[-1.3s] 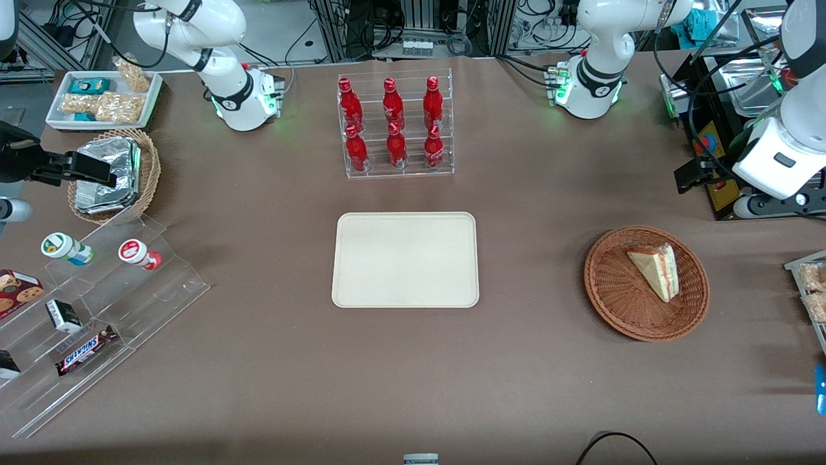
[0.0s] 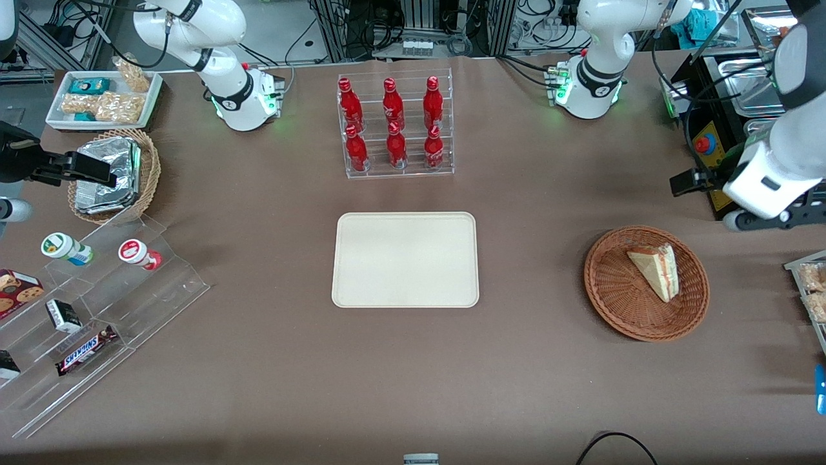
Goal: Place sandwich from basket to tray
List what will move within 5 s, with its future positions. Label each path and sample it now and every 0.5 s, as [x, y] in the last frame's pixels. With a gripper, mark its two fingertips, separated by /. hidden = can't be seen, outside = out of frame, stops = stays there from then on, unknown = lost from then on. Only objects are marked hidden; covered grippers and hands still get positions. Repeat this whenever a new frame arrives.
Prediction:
triangular sandwich: [657, 270] [657, 270] [657, 270] [657, 270] [657, 271] [650, 276] [585, 275] [500, 259] [445, 250] [409, 247] [409, 247]
gripper: [676, 191]/[728, 185] [658, 234]/[702, 227] [661, 258]/[697, 247] [644, 267]/[675, 255] [648, 267]/[668, 255] [646, 270]/[653, 265] [582, 267]/[588, 265] [498, 242]/[504, 241] [429, 234]/[435, 234] [405, 235]/[416, 235] [401, 246]/[434, 243]

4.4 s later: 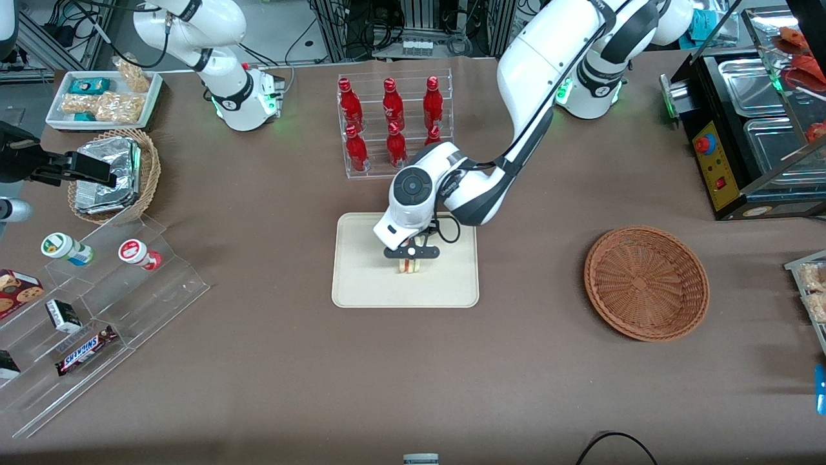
gripper: [406, 236]/[416, 236] [400, 244]/[430, 242] [429, 262]/[468, 253] [544, 243]/[590, 230] [670, 196]/[721, 190] [691, 181]/[742, 174] [687, 194]/[737, 183] [673, 193]/[723, 184] [671, 199]/[721, 190] [670, 199]/[721, 190] [671, 211]/[721, 202]

